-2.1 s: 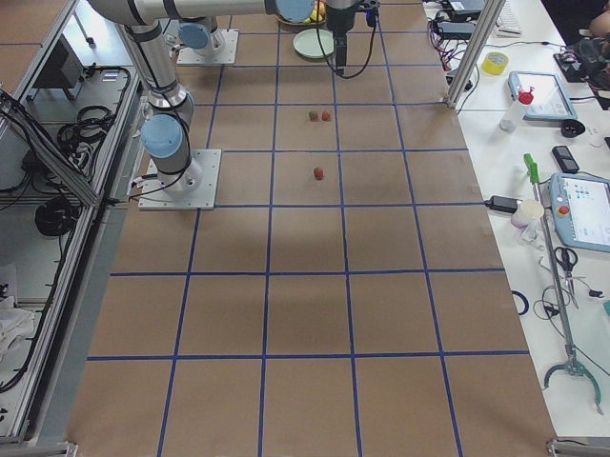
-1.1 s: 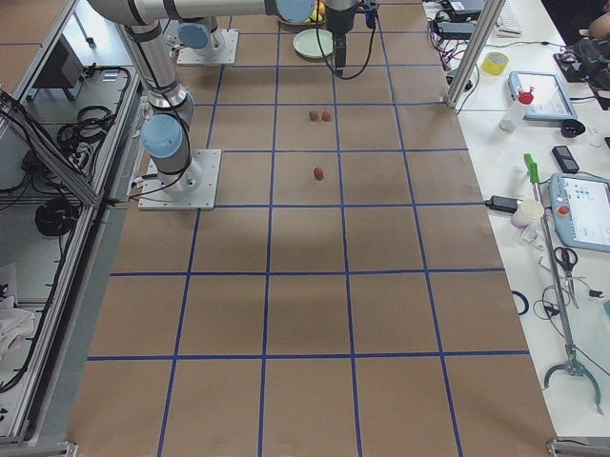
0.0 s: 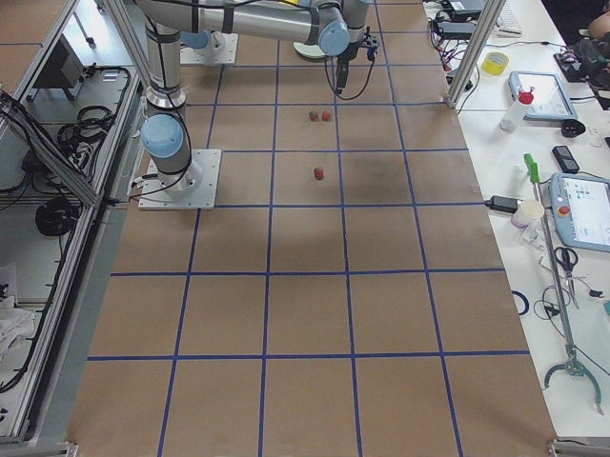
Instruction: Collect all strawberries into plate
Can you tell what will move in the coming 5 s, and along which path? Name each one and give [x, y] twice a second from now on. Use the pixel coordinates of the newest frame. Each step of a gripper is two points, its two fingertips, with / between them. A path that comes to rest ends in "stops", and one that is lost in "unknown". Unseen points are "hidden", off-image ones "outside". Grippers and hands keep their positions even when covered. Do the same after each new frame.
red strawberry: [326, 116] [326, 116] [326, 116] [324, 109] [321, 95] [318, 81] [315, 83] hidden hidden hidden hidden
robot's right gripper: [338, 76]/[338, 93] [330, 97]/[329, 112] [325, 106]/[325, 121] [325, 112]/[325, 118] [328, 90]/[327, 96] [317, 76]/[317, 81] [313, 70]/[313, 82] [318, 83]/[319, 98] [317, 109]/[317, 123] [313, 113]/[313, 122] [314, 108]/[314, 114]

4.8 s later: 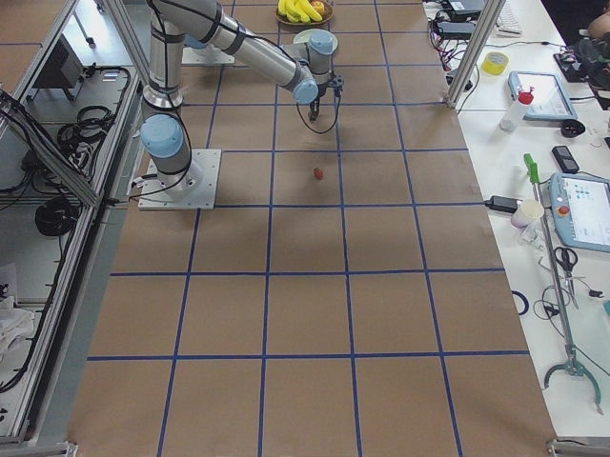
dark red-green strawberry: [313, 115] [310, 103] [307, 91] [304, 88] [302, 88] hidden hidden hidden hidden hidden hidden
red strawberry: [318, 173] [318, 173] [318, 173] [318, 173] [318, 173] [318, 173] [318, 173] [320, 159] [321, 142] [322, 129] hidden
robot's left gripper: outside outside outside outside outside outside [337, 17]/[340, 28] [331, 51]/[335, 62] [328, 67]/[333, 78] [328, 71]/[333, 81] [330, 74]/[332, 79]
robot's right gripper: [313, 113]/[313, 119] [315, 92]/[314, 98] [310, 78]/[309, 85] [317, 76]/[315, 93] [333, 104]/[332, 120] [325, 143]/[325, 160] [318, 161]/[317, 177] [319, 166]/[319, 178] [321, 161]/[321, 168] [322, 111]/[321, 117] [317, 83]/[316, 90]

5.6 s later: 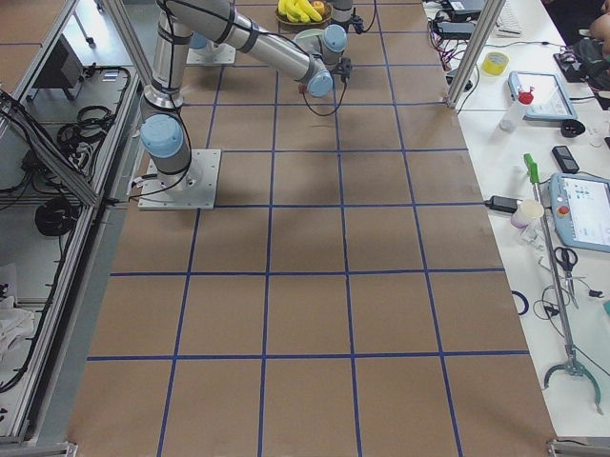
dark red-green strawberry: [302, 88] [302, 88] [302, 88] [302, 88] [302, 88] [302, 88] [302, 88] [302, 87] [303, 86] [318, 65] hidden
robot's left gripper: [334, 59]/[335, 63] [332, 38]/[332, 42] [319, 39]/[319, 43] [323, 34]/[322, 44] [320, 50]/[318, 63] [310, 74]/[308, 86] [303, 79]/[302, 92] [303, 83]/[302, 93] [303, 85]/[303, 90] [318, 66]/[318, 70] [325, 42]/[324, 46]
robot's right gripper: [318, 80]/[317, 92] [328, 74]/[327, 92] [349, 64]/[349, 83] [355, 64]/[356, 83] [346, 57]/[347, 75] [345, 56]/[346, 75] [347, 55]/[348, 74] [347, 55]/[348, 74] stops

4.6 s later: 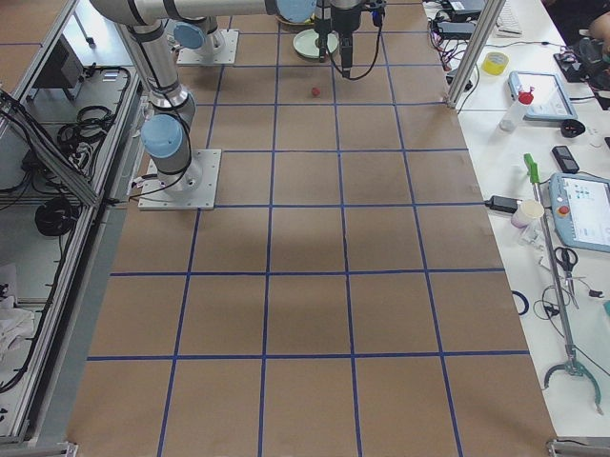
robot's left gripper: [322, 58]/[322, 62] [324, 40]/[323, 44] [320, 40]/[320, 44] [322, 33]/[322, 43] [327, 35]/[328, 46] [330, 60]/[326, 71] [326, 80]/[321, 91] [319, 88]/[314, 97] [317, 90]/[314, 97] [319, 88]/[317, 93] [331, 57]/[330, 61]
robot's right gripper: [345, 58]/[346, 76] [344, 59]/[345, 78] [344, 60]/[344, 78] [344, 57]/[344, 76] [346, 54]/[347, 73] [346, 55]/[347, 74] [344, 58]/[345, 76] [341, 47]/[343, 65] [339, 51]/[342, 69] [342, 45]/[345, 63] [341, 44]/[344, 62]

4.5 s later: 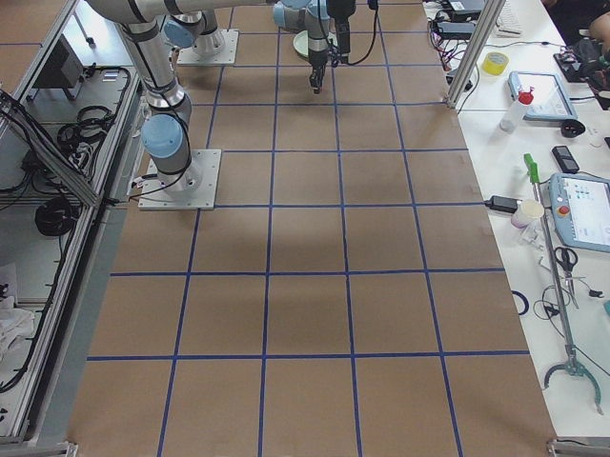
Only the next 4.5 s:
red strawberry: [315, 88] hidden hidden hidden hidden hidden [324, 45] stops
robot's left gripper: [319, 89]/[317, 93] [331, 57]/[330, 61] [330, 36]/[329, 39] [325, 39]/[324, 43] [322, 37]/[321, 41] [323, 34]/[321, 42] [324, 18]/[323, 26] outside outside outside

